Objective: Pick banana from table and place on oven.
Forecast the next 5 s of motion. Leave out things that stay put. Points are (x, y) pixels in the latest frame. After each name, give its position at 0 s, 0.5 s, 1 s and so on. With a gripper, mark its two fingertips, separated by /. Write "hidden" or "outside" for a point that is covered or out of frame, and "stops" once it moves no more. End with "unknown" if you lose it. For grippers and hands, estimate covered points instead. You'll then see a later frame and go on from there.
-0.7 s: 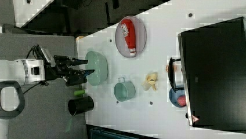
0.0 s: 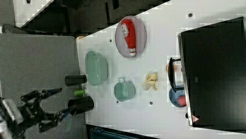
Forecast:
peeled toy banana: (151, 81) (151, 81) (151, 81) (151, 81) (150, 80) (135, 80) (117, 80) (95, 82) (110, 89) (169, 98) (214, 101)
black robot gripper: (62, 89)/(75, 107) (110, 81)/(120, 96) (132, 75)/(141, 88) (142, 71)/(152, 83) (148, 76)/(155, 83) (133, 78)/(138, 84) (114, 78)/(119, 83) (92, 78)/(97, 84) (107, 84)/(112, 91) (166, 97)/(172, 102) (208, 104)/(214, 108)

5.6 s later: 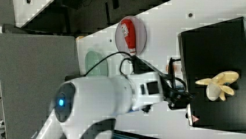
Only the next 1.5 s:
black robot gripper: (187, 89)/(198, 94) (146, 88)/(157, 97) (105, 88)/(116, 100) (65, 87)/(75, 103)

